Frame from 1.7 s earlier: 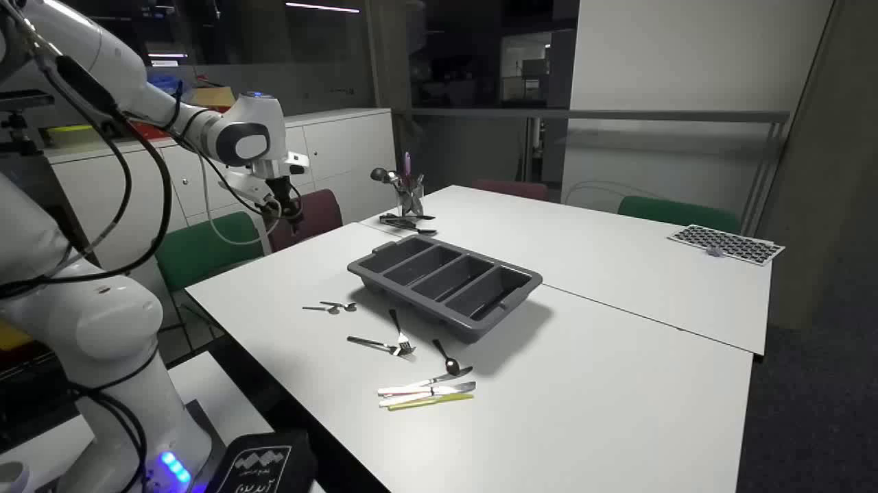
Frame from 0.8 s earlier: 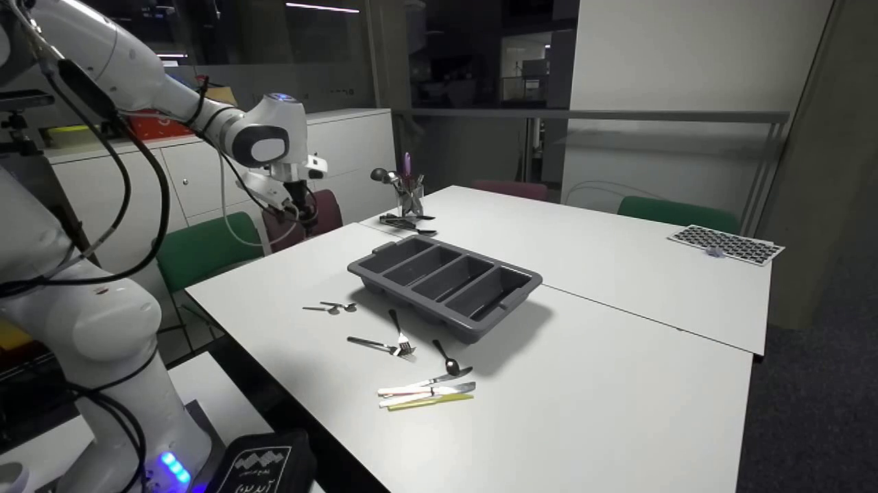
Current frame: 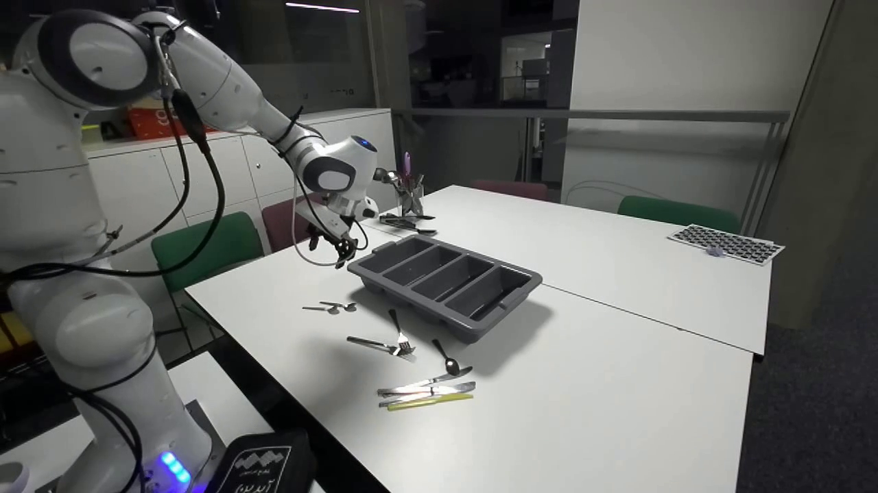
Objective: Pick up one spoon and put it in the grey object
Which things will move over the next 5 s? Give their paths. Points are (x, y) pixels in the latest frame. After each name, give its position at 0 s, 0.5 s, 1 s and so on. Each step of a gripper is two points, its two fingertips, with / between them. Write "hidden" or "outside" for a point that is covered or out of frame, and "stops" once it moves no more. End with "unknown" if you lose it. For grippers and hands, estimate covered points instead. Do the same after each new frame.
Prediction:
gripper: (338, 268)/(315, 252) (355, 276)/(333, 258) (355, 275)/(334, 257) (346, 280)/(332, 261) (329, 296)/(326, 274) (303, 304)/(310, 283) (299, 304)/(303, 283) (297, 310)/(306, 290) (295, 314)/(309, 294) (302, 317)/(318, 299) (305, 302)/(322, 286)

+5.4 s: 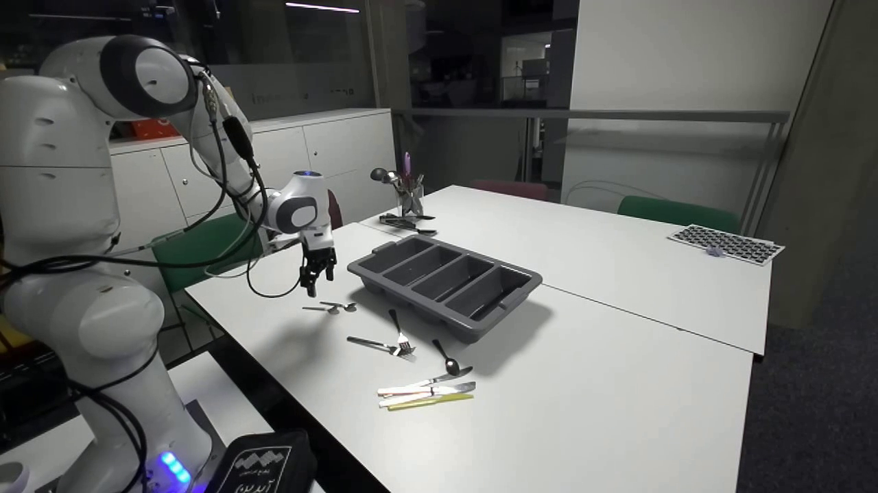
gripper: (314, 296)/(330, 280) (323, 303)/(338, 288) (324, 307)/(339, 292) (322, 311)/(337, 296) (319, 312)/(331, 301) (318, 314)/(330, 302) (319, 316)/(330, 305) (320, 315)/(330, 305) (319, 317)/(330, 307) (320, 319)/(326, 313) (321, 319)/(323, 318)

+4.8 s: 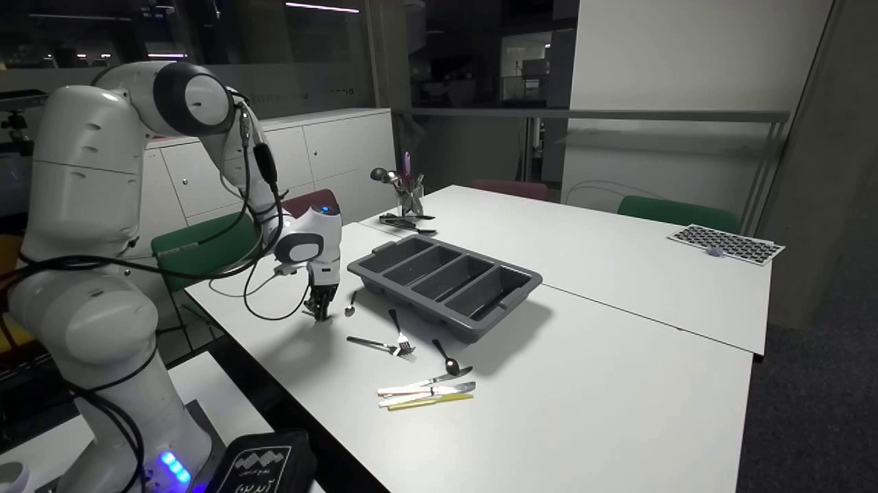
small metal spoon: (318, 315) (317, 318) (316, 316) (318, 295) (324, 268) (328, 263) (340, 257) (347, 254) (352, 247) (358, 236) (373, 219)
gripper: (320, 320)/(324, 316) (320, 320)/(322, 319) (320, 318)/(321, 316) (322, 296)/(324, 295) (329, 266)/(330, 265) (333, 263)/(333, 263) (347, 257)/(346, 257) (355, 252)/(353, 252) (354, 254)/(353, 253) (363, 234)/(362, 234) (379, 218)/(377, 218)

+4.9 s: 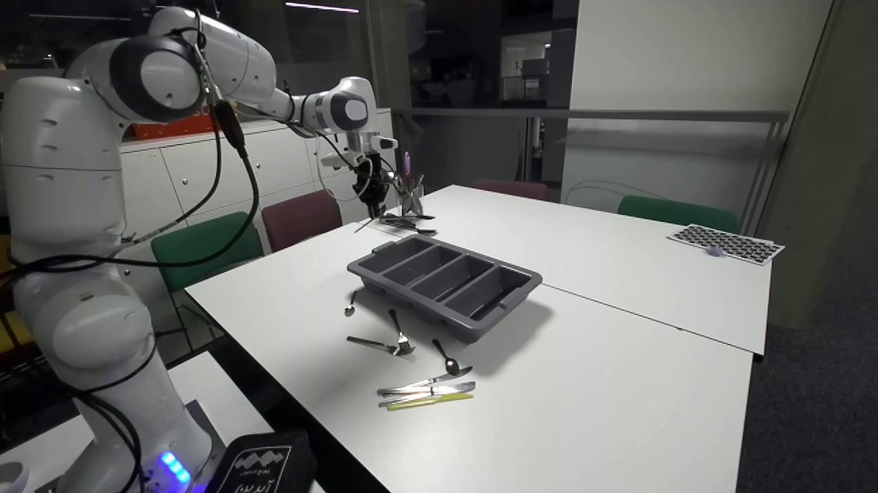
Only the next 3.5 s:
small metal spoon: (372, 219) (383, 218) (387, 223) (390, 229) (396, 238) (399, 242) hidden hidden
gripper: (377, 219)/(376, 219) (389, 220)/(387, 219) (393, 216)/(392, 216) (394, 230)/(392, 230) (402, 239)/(401, 238) (407, 239)/(399, 238) (409, 226)/(391, 223) (389, 213)/(372, 210)

